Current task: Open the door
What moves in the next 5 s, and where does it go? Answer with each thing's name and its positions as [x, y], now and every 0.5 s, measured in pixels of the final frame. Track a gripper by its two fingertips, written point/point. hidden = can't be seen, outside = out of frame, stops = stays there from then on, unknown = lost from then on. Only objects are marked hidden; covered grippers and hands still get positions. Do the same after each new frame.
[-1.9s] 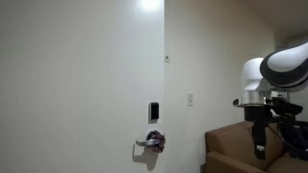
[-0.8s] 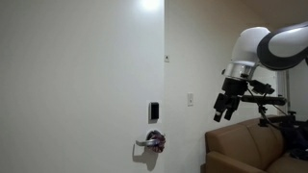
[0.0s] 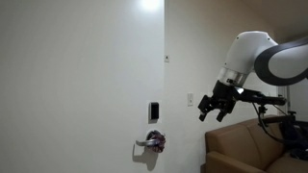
gripper: [218, 121]/[202, 120] [210, 125]/[192, 121] [209, 125]/[191, 120] [206, 127]/[188, 119] [204, 128]/[186, 119] [199, 128]/[182, 119] [193, 132]/[176, 124] [192, 131]/[176, 122] [187, 136]/[171, 127] [184, 138]/[168, 129] [174, 139]/[159, 128]

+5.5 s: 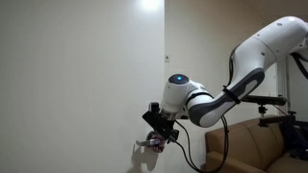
white door with lever handle: [82, 86] [82, 86] [82, 86] [83, 86] [83, 86] [84, 86] [87, 86] [89, 86] stops
gripper: [168, 142]/[156, 130] [162, 151]/[152, 138] [155, 153]/[149, 142] [151, 148]/[149, 143] [150, 148]/[149, 144] [152, 151]/[150, 147] [156, 158]/[154, 154] [158, 164]/[155, 160] [158, 164]/[156, 160] [158, 165]/[156, 161] [160, 170]/[157, 165]

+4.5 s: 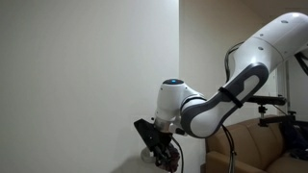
white door with lever handle: [90, 86] [91, 86] [93, 86] [93, 86] [92, 86] [93, 86] [96, 86] [98, 86] [101, 86] stops
gripper: [158, 165]/[156, 161] [160, 171]/[157, 166] outside/[158, 171] outside/[158, 170] outside/[158, 170] outside outside outside outside outside outside

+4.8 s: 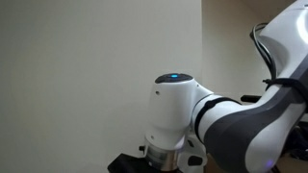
gripper: outside outside outside outside/[111, 155] outside outside outside outside outside outside outside

